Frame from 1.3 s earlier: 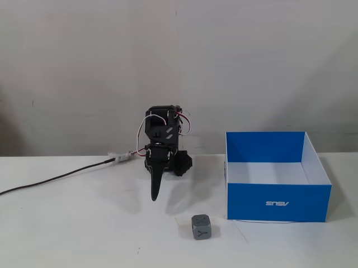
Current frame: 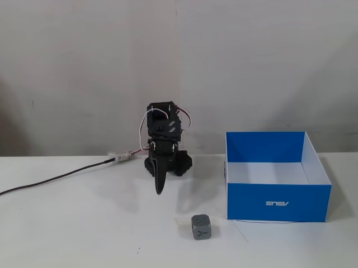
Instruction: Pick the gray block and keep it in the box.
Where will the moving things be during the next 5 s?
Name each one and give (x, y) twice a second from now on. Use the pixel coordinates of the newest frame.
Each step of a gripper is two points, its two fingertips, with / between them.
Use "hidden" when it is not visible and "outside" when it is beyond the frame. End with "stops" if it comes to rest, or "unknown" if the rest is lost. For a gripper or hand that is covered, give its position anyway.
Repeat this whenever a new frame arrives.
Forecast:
gray block: (201, 227) (201, 227) (201, 227) (201, 227) (200, 219) (198, 199) (195, 178) (226, 186) (251, 193) stops
gripper: (162, 194)/(162, 194) (176, 176)/(177, 174) (185, 171)/(190, 172) (193, 200)/(202, 215) (190, 229)/(197, 246) (200, 231)/(203, 237) (194, 189)/(197, 193) (242, 141)/(249, 140) (253, 145)/(275, 142) (227, 146)/(227, 146) (168, 146)/(168, 146)

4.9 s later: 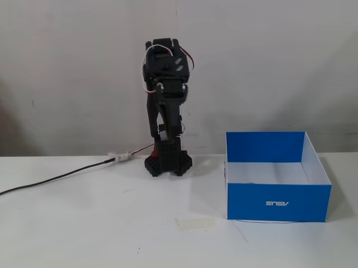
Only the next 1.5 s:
gripper: (177, 143)/(178, 143) (150, 172)/(150, 172) (153, 185)/(153, 185) (158, 198)/(158, 198)

